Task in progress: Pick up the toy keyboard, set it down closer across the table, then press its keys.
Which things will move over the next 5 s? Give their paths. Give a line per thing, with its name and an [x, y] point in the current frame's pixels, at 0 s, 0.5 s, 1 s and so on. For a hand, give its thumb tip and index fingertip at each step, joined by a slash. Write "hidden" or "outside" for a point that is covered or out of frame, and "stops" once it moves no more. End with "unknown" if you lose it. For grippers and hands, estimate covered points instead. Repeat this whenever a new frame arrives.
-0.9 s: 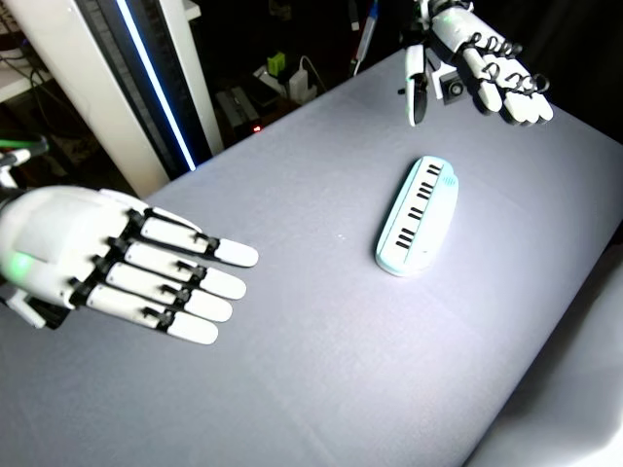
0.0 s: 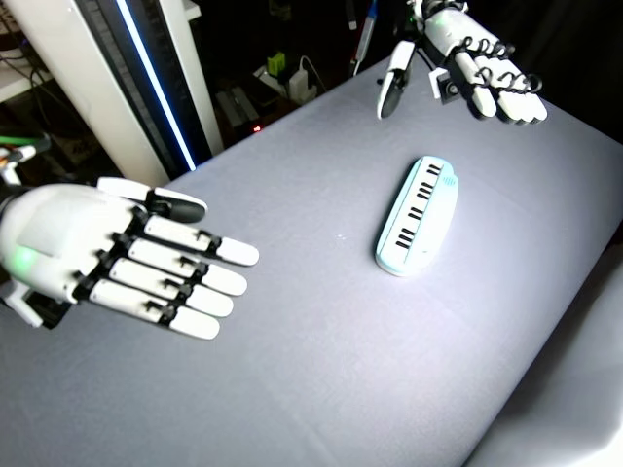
light blue toy keyboard: [418, 216] [418, 216] [418, 216] [418, 216] [418, 216] [417, 215] [389, 221] [341, 251] [310, 278] [307, 283] [307, 283]
left robot hand: [205, 210]/[258, 257] [206, 211]/[259, 262] [201, 213]/[252, 263] [202, 210]/[251, 263] [201, 214]/[249, 261] [201, 212]/[248, 262] [200, 207]/[247, 254] [196, 186]/[247, 218] [193, 172]/[243, 199] [193, 171]/[244, 194] [199, 183]/[252, 204]
right robot hand: [382, 118]/[488, 115] [401, 158]/[486, 181] [391, 177]/[468, 215] [384, 189]/[453, 233] [391, 196]/[453, 236] [391, 195]/[449, 233] [370, 195]/[420, 227] [331, 218]/[369, 259] [302, 242]/[328, 296] [279, 230]/[308, 308] [318, 187]/[376, 246]

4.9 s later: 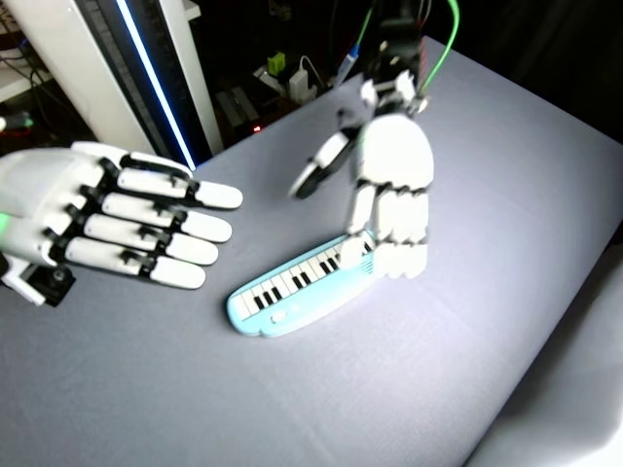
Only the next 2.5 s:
left robot hand: [192, 177]/[241, 198] [227, 206]/[293, 226] [229, 219]/[299, 242] [231, 231]/[304, 258] [227, 237]/[285, 277] [217, 211]/[276, 240]
right robot hand: [294, 196]/[348, 267] [413, 155]/[488, 162] [414, 144]/[492, 141] [415, 133]/[496, 119] [417, 127]/[502, 111] [416, 116]/[503, 94]

